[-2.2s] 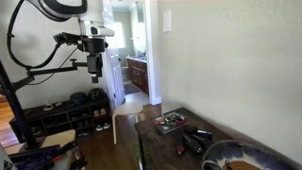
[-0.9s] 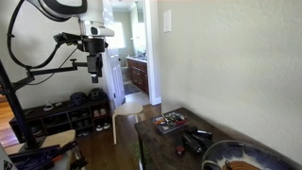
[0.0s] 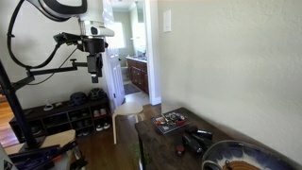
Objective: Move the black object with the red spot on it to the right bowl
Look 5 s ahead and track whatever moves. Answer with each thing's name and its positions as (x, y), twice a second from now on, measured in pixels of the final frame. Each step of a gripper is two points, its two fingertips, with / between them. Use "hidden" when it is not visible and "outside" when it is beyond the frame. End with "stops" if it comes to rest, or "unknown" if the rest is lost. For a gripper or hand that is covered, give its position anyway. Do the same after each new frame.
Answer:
gripper: (96, 82)/(100, 77) (96, 82)/(100, 77) (99, 83)/(103, 78) (115, 90)/(118, 84) (131, 97)/(132, 90) (135, 99)/(136, 92) (137, 101)/(137, 94) (149, 104)/(145, 97) (164, 113)/(155, 105) (166, 115)/(157, 107) (167, 120)/(157, 111)

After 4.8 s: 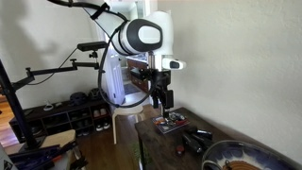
gripper: (166, 117)/(157, 109) (173, 125)/(160, 116) (178, 132)/(164, 123) (178, 134)/(164, 125) (181, 140)/(165, 131) (186, 150)/(168, 141) (192, 155)/(173, 147) (195, 155)/(176, 148) (192, 151)/(173, 144) (188, 149)/(177, 145) (187, 148)/(178, 145)

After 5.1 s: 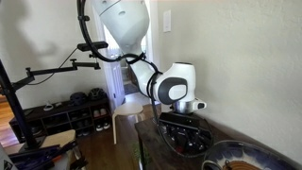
gripper: (187, 148)/(178, 145) (189, 145)/(179, 142) (192, 138)/(180, 135) (191, 143)/(171, 137) (190, 148)/(170, 140) (194, 149)/(174, 140) (195, 150)/(175, 141) (193, 152)/(175, 144) (187, 151)/(178, 147) (187, 151)/(178, 146) (184, 146)/(176, 142)

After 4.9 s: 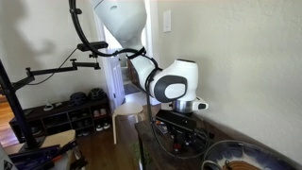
black object with red spot: (177, 148) (180, 141) (186, 136) (199, 139) (211, 143) (222, 148) (230, 156) (232, 164) (237, 164) (239, 163) (240, 163)
gripper: (185, 147)/(176, 143) (186, 142)/(177, 138) (195, 135)/(185, 132) (210, 139)/(199, 134) (224, 139)/(211, 135) (234, 145)/(221, 140) (242, 155)/(228, 150) (243, 163)/(229, 157) (248, 163)/(227, 154) (250, 155)/(221, 143) (233, 142)/(207, 130)

